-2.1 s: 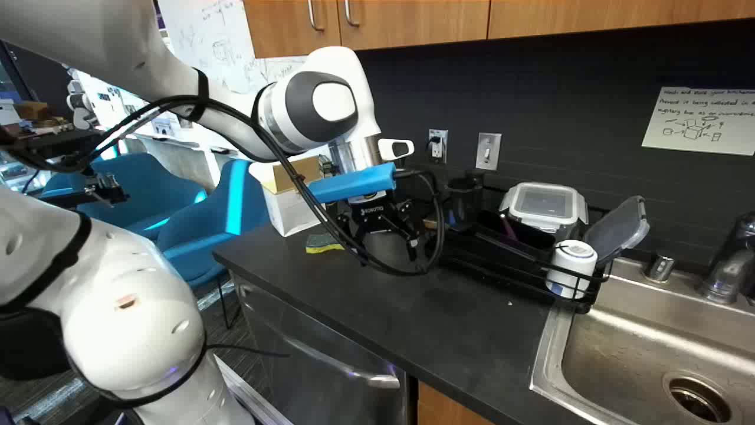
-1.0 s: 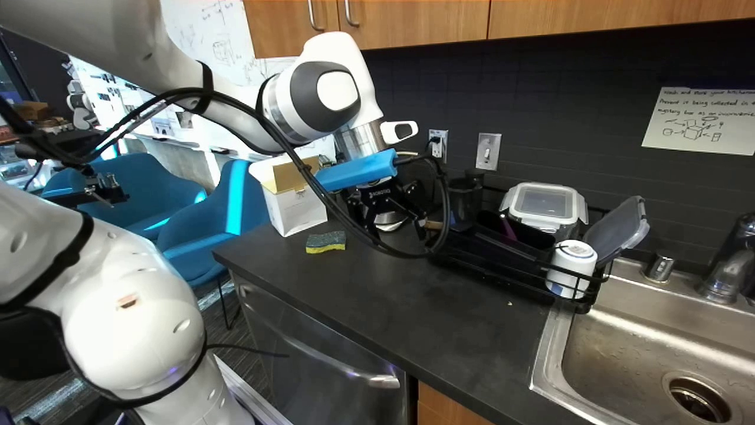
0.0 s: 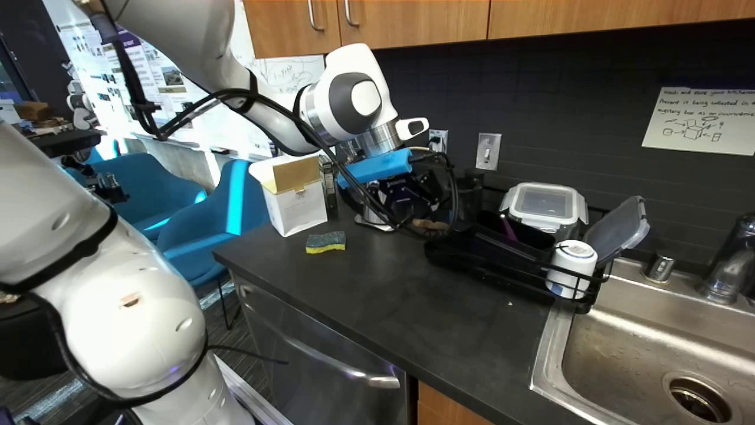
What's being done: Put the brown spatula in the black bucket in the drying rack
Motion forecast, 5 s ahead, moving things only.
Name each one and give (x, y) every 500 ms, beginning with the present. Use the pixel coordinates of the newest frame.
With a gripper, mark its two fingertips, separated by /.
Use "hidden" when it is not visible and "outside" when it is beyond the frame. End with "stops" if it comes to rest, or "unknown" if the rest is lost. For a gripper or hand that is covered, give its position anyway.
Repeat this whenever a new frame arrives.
gripper: (434, 220)/(397, 226) (435, 215)/(401, 219) (433, 218)/(401, 216) (431, 220)/(401, 212) (432, 220)/(402, 211) (439, 226)/(407, 216) (438, 231)/(406, 221) (436, 233)/(410, 225) (430, 231)/(418, 227) (429, 230)/(417, 227) (426, 222)/(413, 219)

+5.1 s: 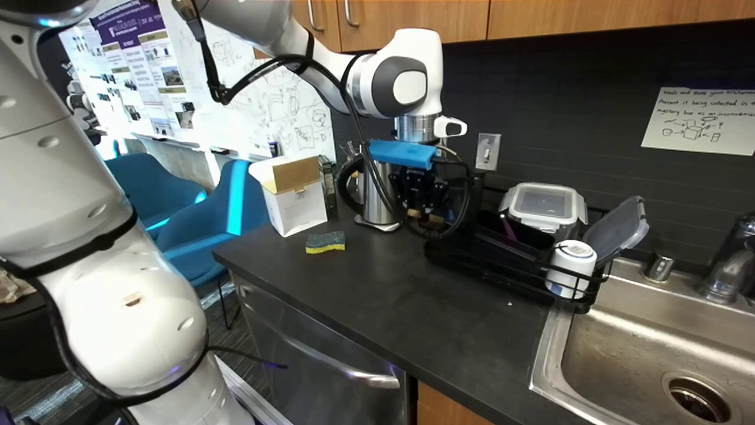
gripper: (424, 221)/(412, 218) (411, 207)/(398, 205) (404, 200)/(400, 199) (407, 203)/(396, 201) (419, 205)/(390, 200) (427, 211)/(390, 206) (432, 220)/(396, 215) (434, 223)/(398, 219) (433, 223)/(401, 218) (424, 225)/(411, 223) (423, 225)/(412, 223)

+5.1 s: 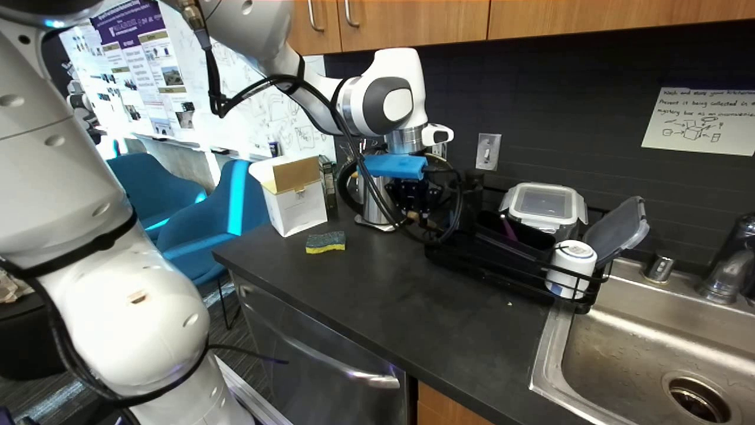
brown wooden spatula: (432, 226) (433, 222) (434, 216) (429, 210) (424, 203) (418, 195) (412, 183) (410, 173) (417, 167) (422, 161) (427, 160)
gripper: (423, 225)/(412, 223) (426, 221)/(415, 220) (427, 211)/(416, 210) (423, 203)/(412, 203) (419, 197)/(407, 197) (413, 190)/(401, 190) (408, 178)/(396, 179) (406, 167)/(393, 168) (412, 162)/(399, 164) (421, 157)/(407, 159) (426, 155)/(412, 156)

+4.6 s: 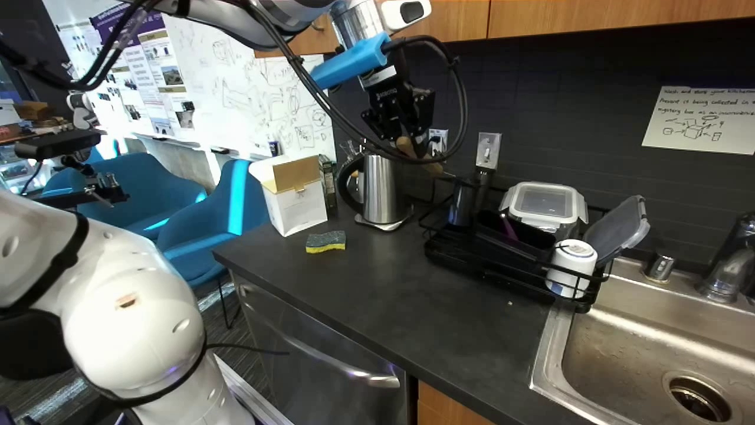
brown wooden spatula: (423, 161) (428, 160) (438, 165) (446, 160) (454, 160) (459, 164) (464, 169) (466, 173) (469, 179) (473, 181) (474, 186)
gripper: (422, 156)/(408, 158) (427, 155)/(413, 157) (437, 162)/(422, 162) (444, 155)/(429, 155) (453, 158)/(438, 158) (459, 164)/(444, 162) (464, 166)/(449, 162) (462, 169)/(448, 165) (466, 174)/(452, 169) stops

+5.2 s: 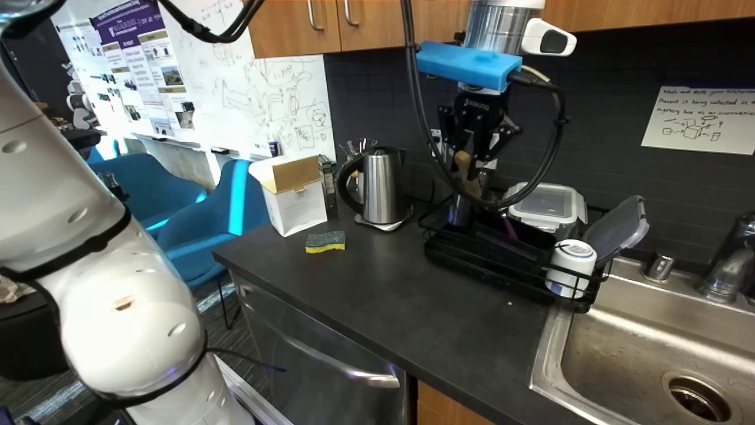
brown wooden spatula: (473, 188) (476, 188) (479, 191) (483, 200) (486, 208) (488, 214) (486, 228) stops
gripper: (471, 179)/(457, 172) (473, 175)/(459, 169) (480, 184)/(465, 177) (482, 196)/(468, 189) (487, 195)/(473, 189) (492, 200)/(477, 194) (499, 202)/(474, 191) (503, 191)/(458, 175) (472, 173)/(426, 164) (446, 167)/(400, 166) (432, 173)/(392, 177)

